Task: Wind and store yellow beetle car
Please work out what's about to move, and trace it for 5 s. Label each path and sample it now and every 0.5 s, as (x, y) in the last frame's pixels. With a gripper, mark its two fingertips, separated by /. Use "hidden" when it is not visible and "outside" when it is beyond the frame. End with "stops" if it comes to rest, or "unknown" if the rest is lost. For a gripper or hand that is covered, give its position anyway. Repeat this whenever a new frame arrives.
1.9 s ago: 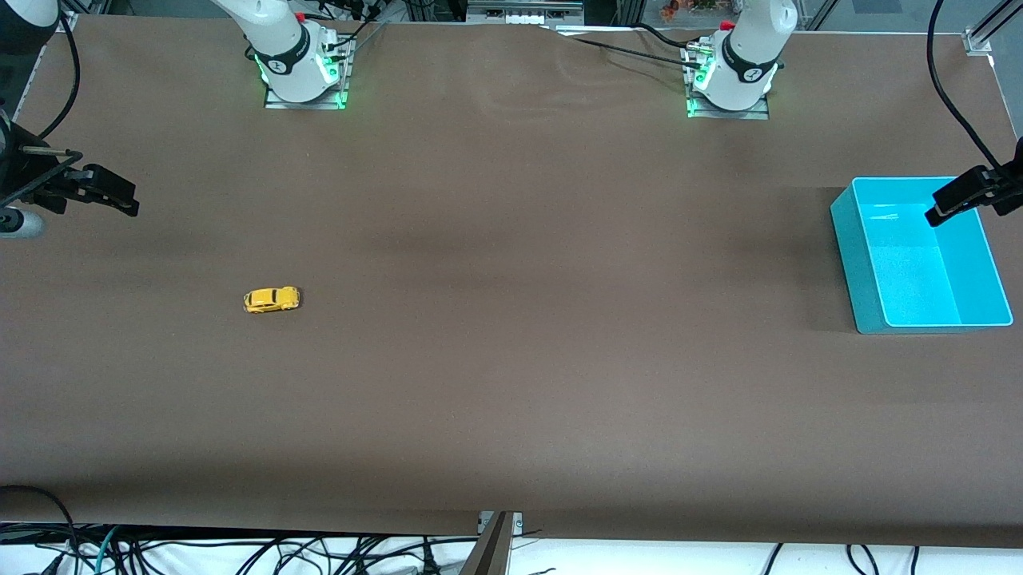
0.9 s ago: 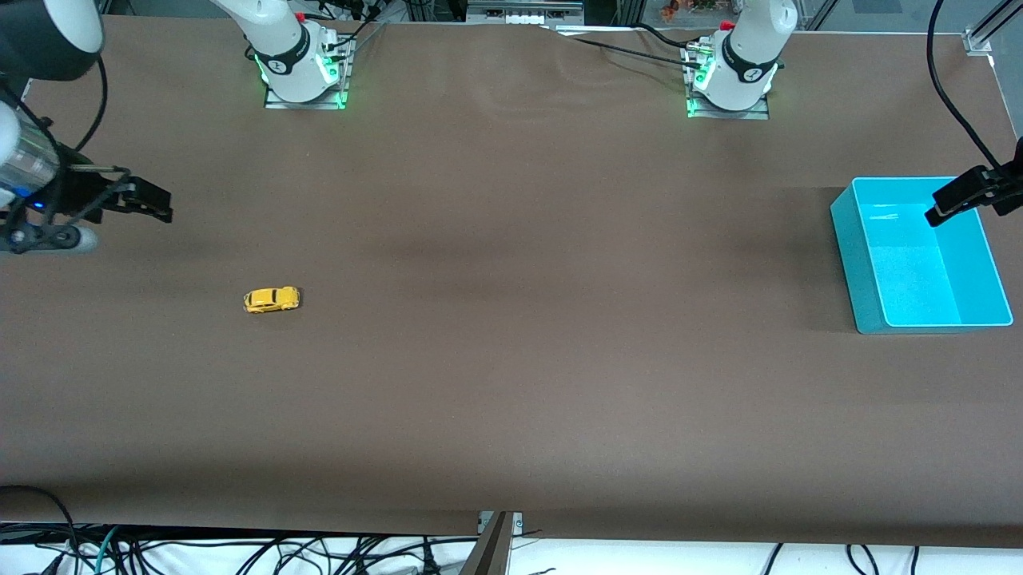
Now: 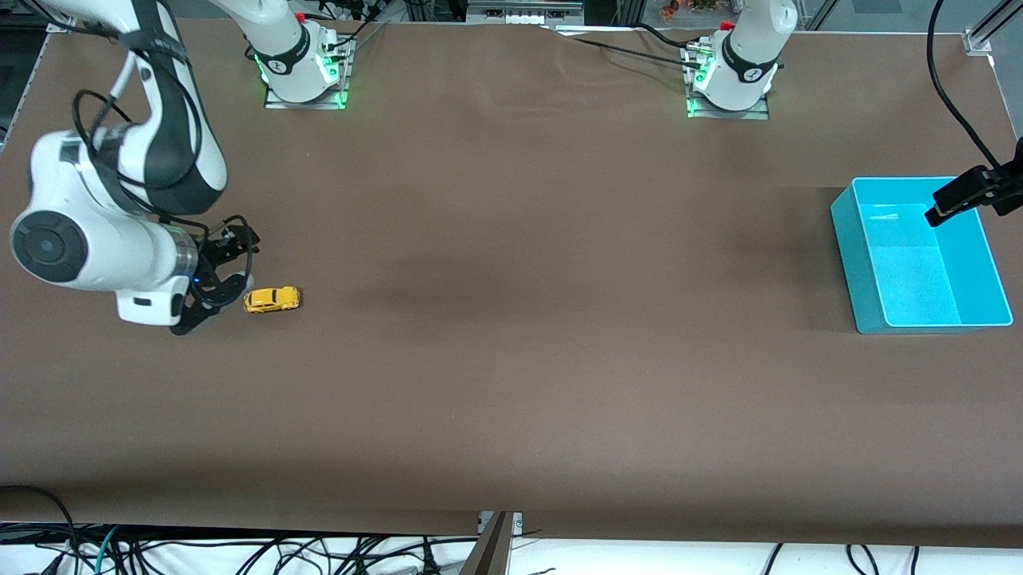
yellow beetle toy car: (272, 299) (272, 299) (272, 299) (272, 299) (272, 299) (272, 299) (273, 299) (268, 299) (233, 300) (214, 301) (245, 299)
robot's right gripper: (212, 281)/(253, 249) (240, 311)/(260, 270) (259, 312)/(269, 273) (257, 315)/(261, 276) (256, 314)/(257, 279) (259, 308)/(260, 290) (261, 308)/(262, 291) (256, 308)/(258, 291) (219, 309)/(221, 292) (193, 309)/(196, 293) (194, 316)/(197, 288)

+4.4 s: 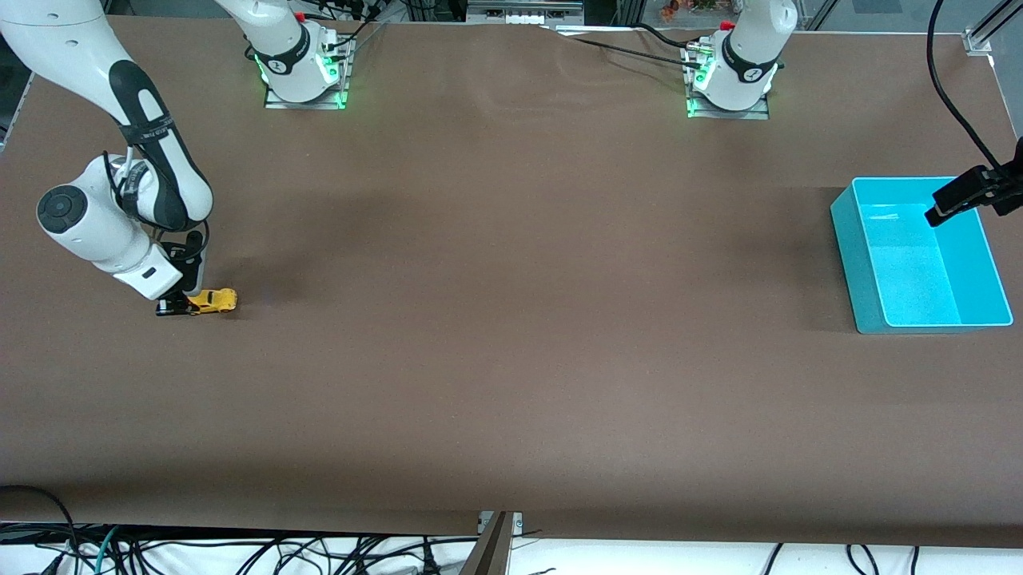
yellow beetle toy car: (209, 302) (240, 299) (296, 295) (476, 283) (631, 271) (727, 265) (765, 263) (770, 262) stops
robot's left gripper: (931, 220)/(994, 209) (931, 220)/(994, 209) (931, 220)/(994, 209) (932, 220)/(994, 209) (933, 223)/(994, 210) (910, 210)/(961, 187) (863, 248)/(898, 215) (831, 255)/(849, 216) (800, 275)/(806, 236) (784, 285)/(786, 246) (768, 282)/(770, 247)
robot's right gripper: (195, 309)/(197, 293) (193, 313)/(197, 289) (164, 338)/(168, 294) (140, 339)/(157, 292) (123, 309)/(166, 267) (127, 268)/(183, 245) (133, 246)/(192, 237) (79, 235)/(147, 230) (62, 213)/(131, 210) (43, 202)/(111, 203) (47, 203)/(115, 204)

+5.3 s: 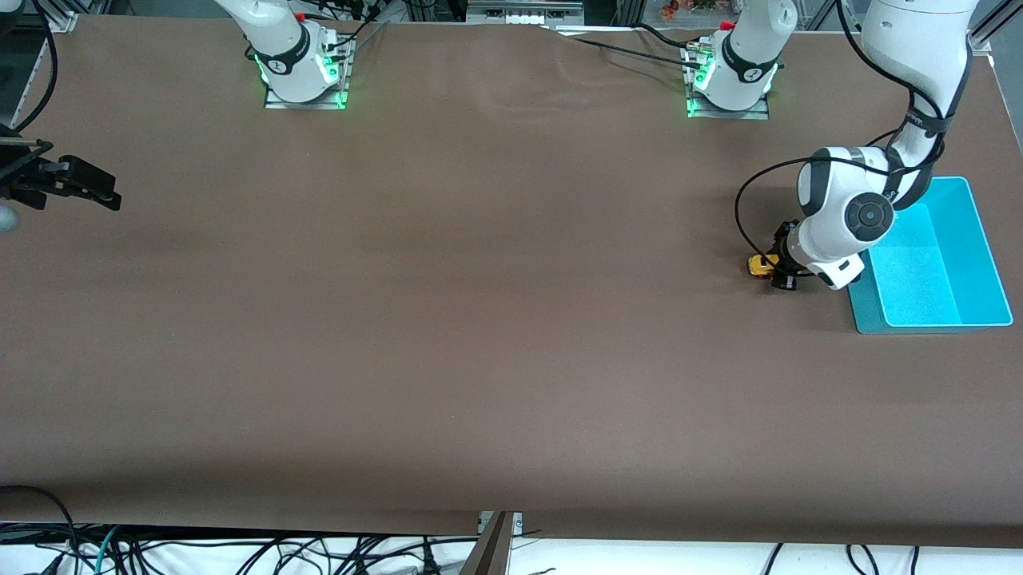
yellow beetle toy car: (775, 264) (789, 262) (854, 241) (934, 212) (904, 215) (885, 216) stops
robot's left gripper: (769, 277)/(769, 255) (783, 275)/(783, 254) (853, 254)/(852, 229) (932, 225)/(934, 201) (902, 228)/(901, 207) (884, 229)/(883, 208) (879, 229)/(878, 207) (898, 239)/(897, 200) (952, 249)/(960, 201) (942, 268)/(952, 217) (991, 255)/(1007, 201)

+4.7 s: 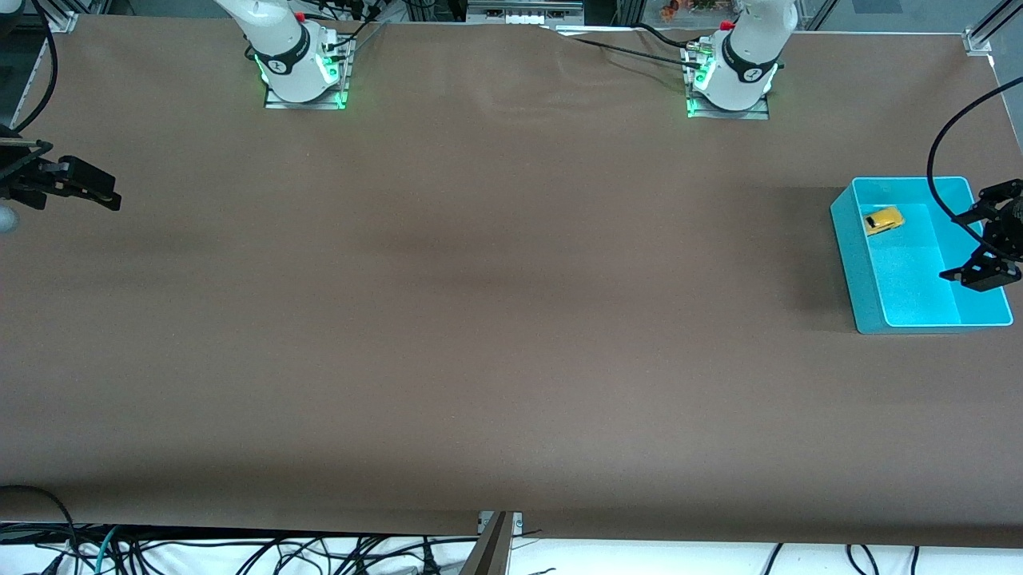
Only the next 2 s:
robot's left gripper: (945, 275)/(955, 223) (1001, 251)/(1019, 197) (960, 219)/(1003, 175) (922, 177)/(988, 158) (919, 167)/(987, 155)

